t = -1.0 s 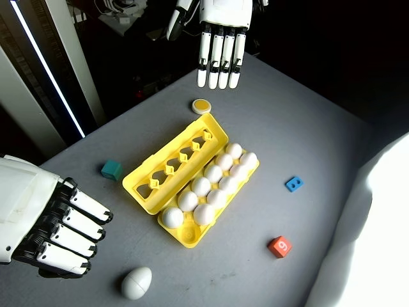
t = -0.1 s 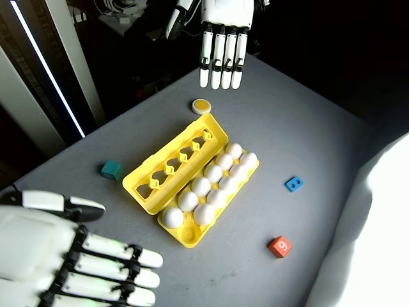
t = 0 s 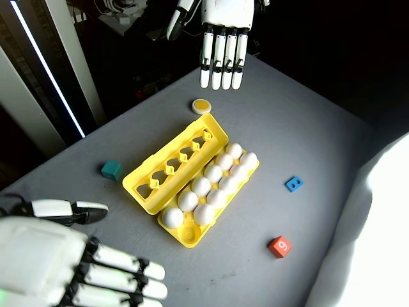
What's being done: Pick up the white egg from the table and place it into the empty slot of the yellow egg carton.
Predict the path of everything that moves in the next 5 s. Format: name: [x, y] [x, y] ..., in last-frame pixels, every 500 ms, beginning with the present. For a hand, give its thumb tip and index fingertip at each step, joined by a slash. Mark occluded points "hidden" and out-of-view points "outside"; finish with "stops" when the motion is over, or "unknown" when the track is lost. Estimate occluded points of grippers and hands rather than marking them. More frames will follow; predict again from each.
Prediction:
white egg: hidden [137, 283] [137, 283] [137, 283] [138, 280] [141, 276] [144, 271] [160, 252] [180, 230] [190, 225] [192, 231]
left robot hand: [107, 210]/[164, 274] [112, 236]/[147, 288] [116, 258]/[152, 300] [124, 262]/[159, 301] [128, 263]/[163, 298] [132, 263]/[165, 292] [135, 262]/[166, 286] [152, 243]/[181, 269] [172, 220]/[199, 248] [183, 210]/[210, 242] [188, 209]/[217, 245]

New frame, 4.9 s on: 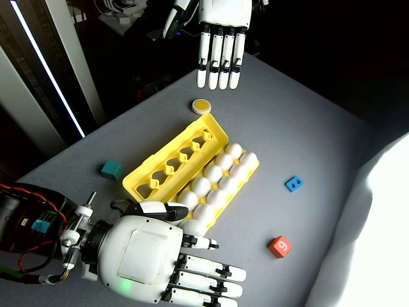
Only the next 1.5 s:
left robot hand: [188, 210]/[217, 246] [182, 211]/[212, 248] [154, 224]/[184, 267] [111, 225]/[142, 274]

